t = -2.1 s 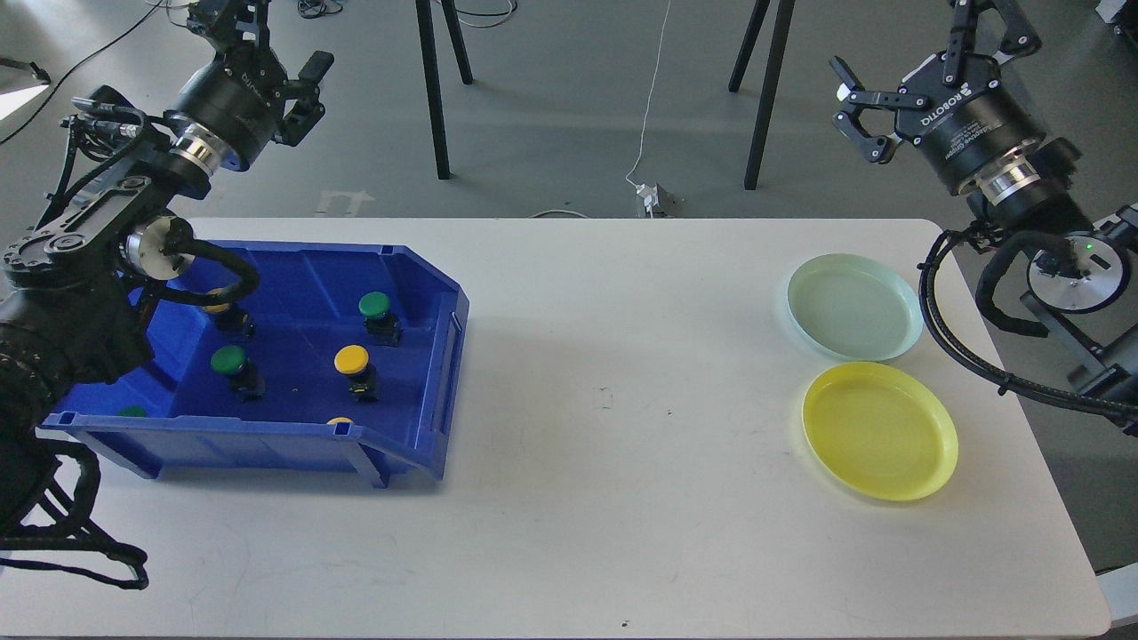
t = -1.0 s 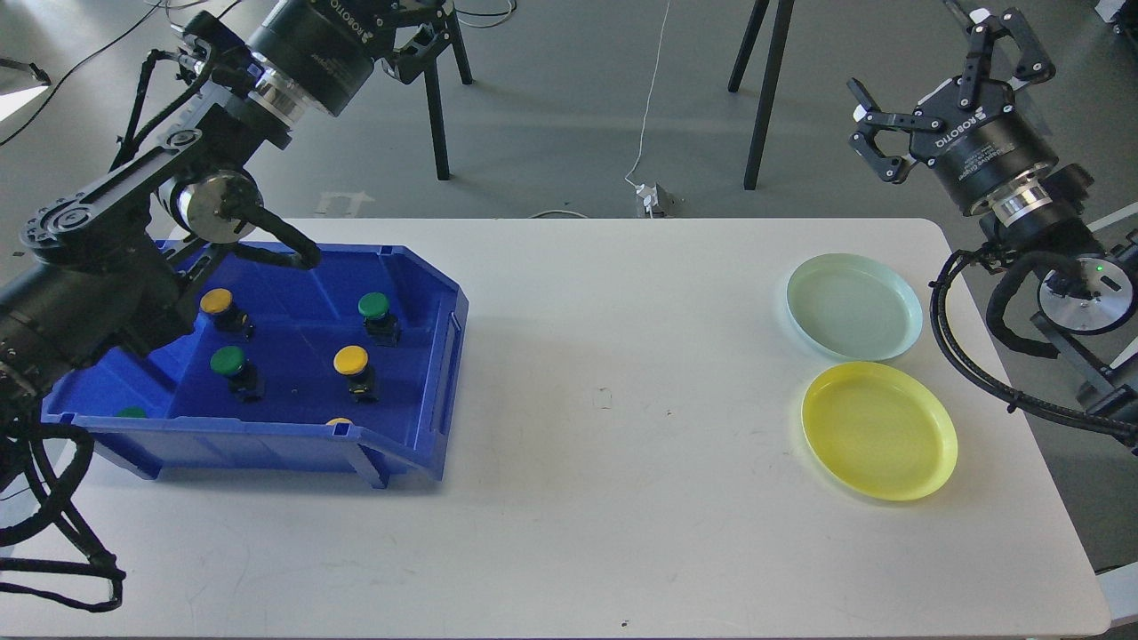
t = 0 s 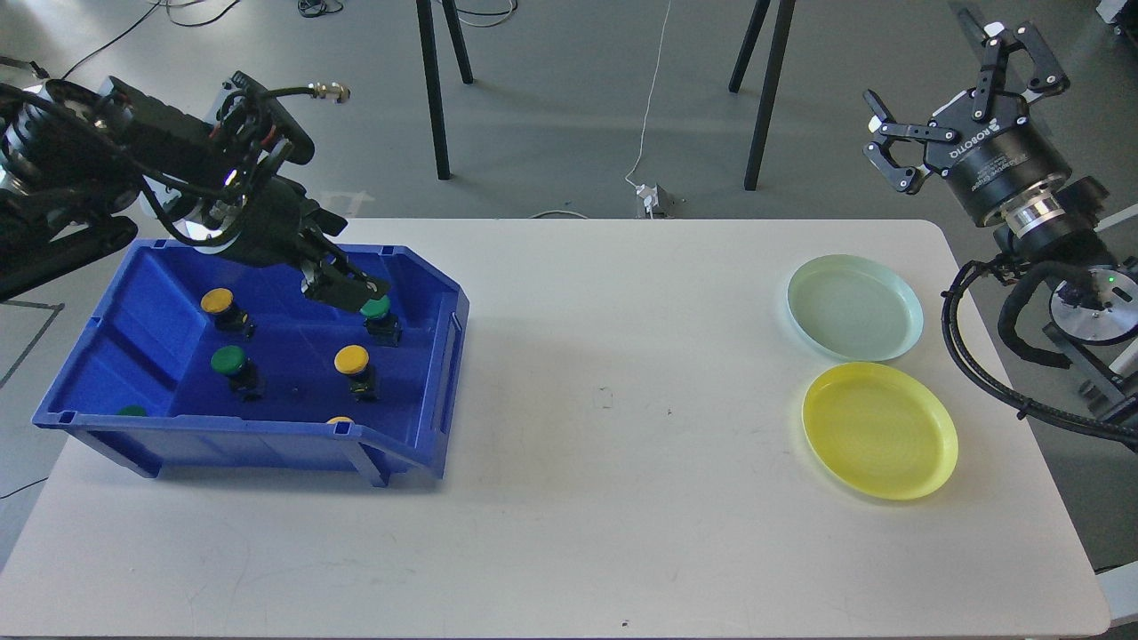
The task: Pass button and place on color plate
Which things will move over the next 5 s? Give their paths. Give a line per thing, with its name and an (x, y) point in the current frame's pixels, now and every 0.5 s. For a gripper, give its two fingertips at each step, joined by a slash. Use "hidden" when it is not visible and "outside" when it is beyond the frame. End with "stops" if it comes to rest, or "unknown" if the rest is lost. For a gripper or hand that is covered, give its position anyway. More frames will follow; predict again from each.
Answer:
yellow push button: (356, 372) (356, 372) (359, 372) (361, 372) (361, 372) (360, 372) (358, 372) (320, 335) (319, 262) (396, 151) (563, 180)
robot's left gripper: (377, 289)/(335, 234) (373, 365)/(337, 310) (362, 375)/(323, 327) (367, 380)/(331, 338) (367, 387)/(332, 352) (371, 374)/(351, 356) (360, 366)/(357, 363) (323, 329)/(320, 326) (296, 271)/(292, 267) (368, 123)/(364, 122) (559, 181)/(556, 183)
robot's right gripper: (963, 13)/(873, 86) (986, 30)/(896, 101) (985, 41)/(896, 111) (985, 49)/(897, 117) (984, 55)/(897, 123) (990, 64)/(902, 130) (999, 61)/(910, 128) (1003, 60)/(913, 127) (1002, 69)/(913, 135) (1011, 50)/(916, 117) (859, 120)/(800, 194)

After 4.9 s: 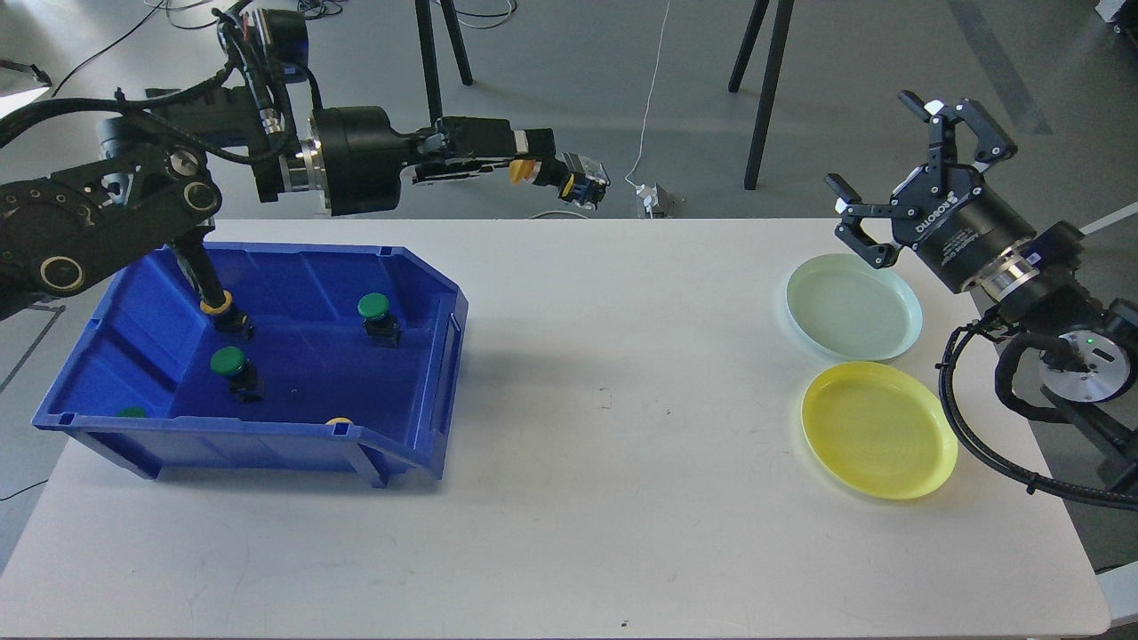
yellow push button: (558, 176) (601, 211) (601, 206) (601, 206) (601, 205) (607, 199) (621, 190) (635, 180) (903, 302) (945, 386) (935, 412)
robot's left gripper: (550, 170)/(547, 172) (584, 200)/(581, 202) (581, 193)/(578, 196) (581, 193)/(578, 196) (581, 194)/(578, 197) (582, 192)/(578, 195) (586, 182)/(570, 199) (557, 128)/(536, 176) (561, 128)/(540, 177) (549, 114)/(532, 167) (549, 112)/(532, 166)
robot's right gripper: (882, 105)/(818, 180) (683, 189)/(641, 262) (676, 162)/(628, 235) (665, 161)/(617, 236) (640, 167)/(599, 242) (615, 187)/(602, 210) (609, 189)/(606, 195) (640, 174)/(638, 178) (931, 278)/(928, 281) (975, 387)/(974, 390) (986, 370)/(980, 411)

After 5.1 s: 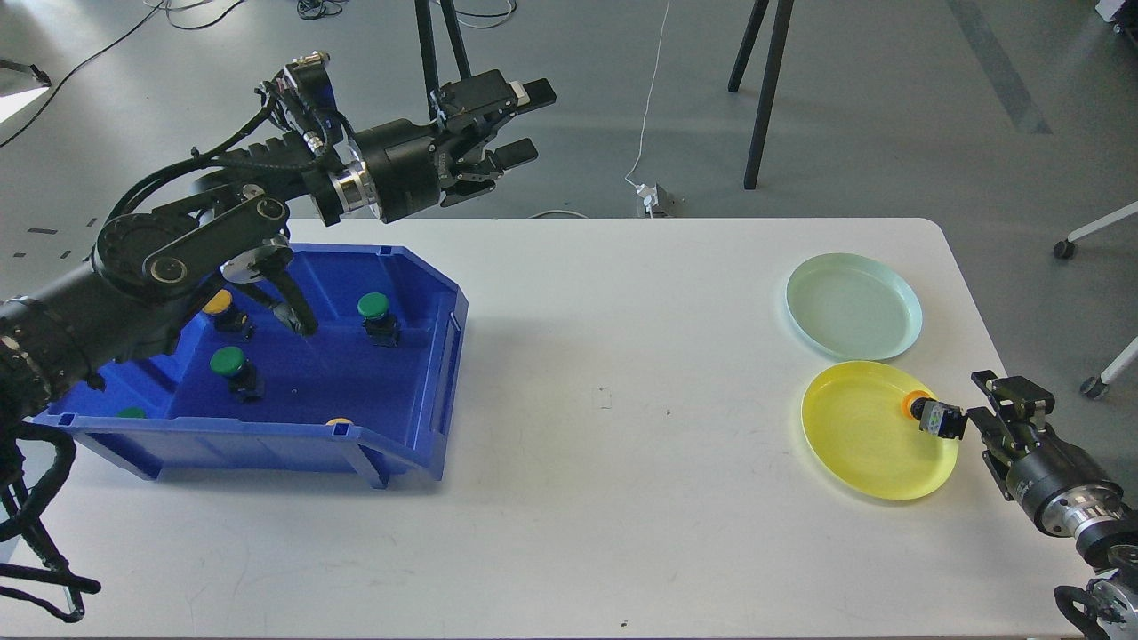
yellow push button: (934, 414) (900, 450) stops
green push button: (236, 372) (236, 372) (236, 372) (236, 372) (236, 372) (236, 372) (237, 372) (241, 372) (248, 366) (255, 278) (307, 76)
robot's left gripper: (548, 112)/(532, 166) (518, 93)/(508, 155) (341, 87)/(308, 120) (235, 321)/(176, 285) (245, 364)/(187, 335) (261, 373)/(204, 347) (265, 373)/(217, 352) (257, 381)/(222, 366) (249, 376)/(236, 370) (246, 300)/(232, 294) (280, 53)/(269, 56)
robot's right gripper: (985, 369)/(978, 414) (1003, 313)/(983, 371) (1046, 41)/(963, 119) (1015, 65)/(936, 140) (1020, 68)/(941, 144) (1009, 90)/(934, 162) (1015, 97)/(940, 169) (1014, 105)/(939, 176) (1014, 109)/(939, 180) (1014, 109)/(940, 180) (1007, 116)/(934, 186)

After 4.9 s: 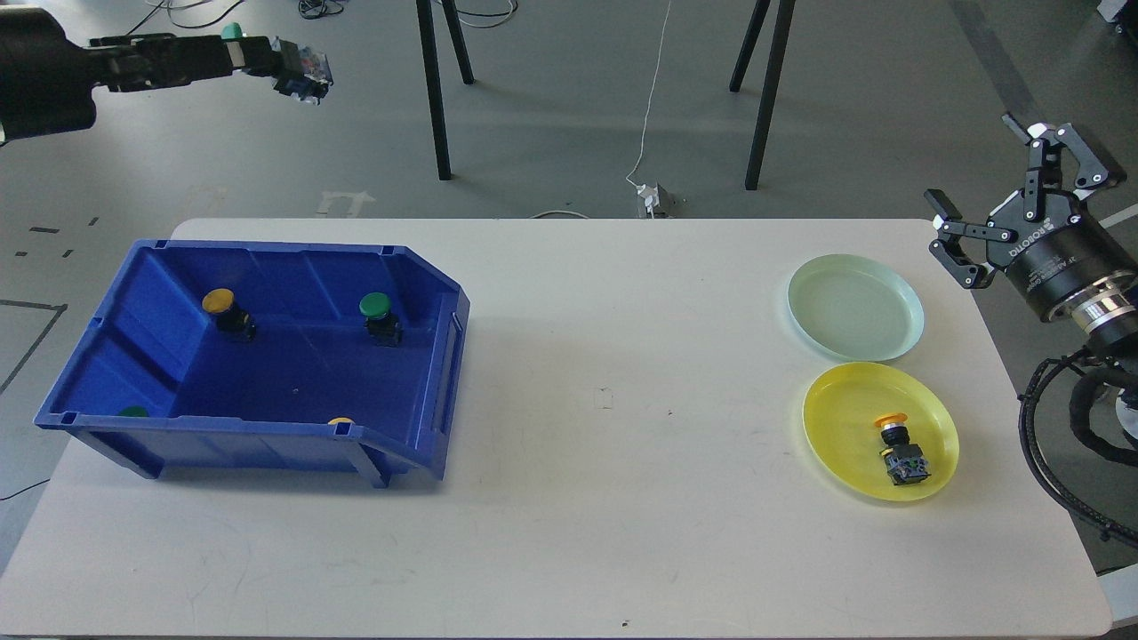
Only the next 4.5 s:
green push button: (277, 64) (449, 137) (553, 183) (551, 183) (552, 182) (569, 175) (586, 167) (884, 228) (898, 294) (867, 305)
robot's left gripper: (247, 89)/(234, 90) (526, 152)/(518, 159) (537, 186)/(530, 193) (537, 187)/(529, 194) (534, 186)/(527, 193) (535, 181)/(522, 194) (530, 156)/(505, 193) stops
robot's right gripper: (1012, 112)/(938, 182) (880, 137)/(830, 211) (690, 167)/(656, 242) (613, 155)/(579, 228) (554, 161)/(537, 202) (551, 173)/(551, 175) (596, 158)/(596, 159) (893, 214)/(892, 215) (913, 285)/(913, 301) (919, 262)/(916, 316)

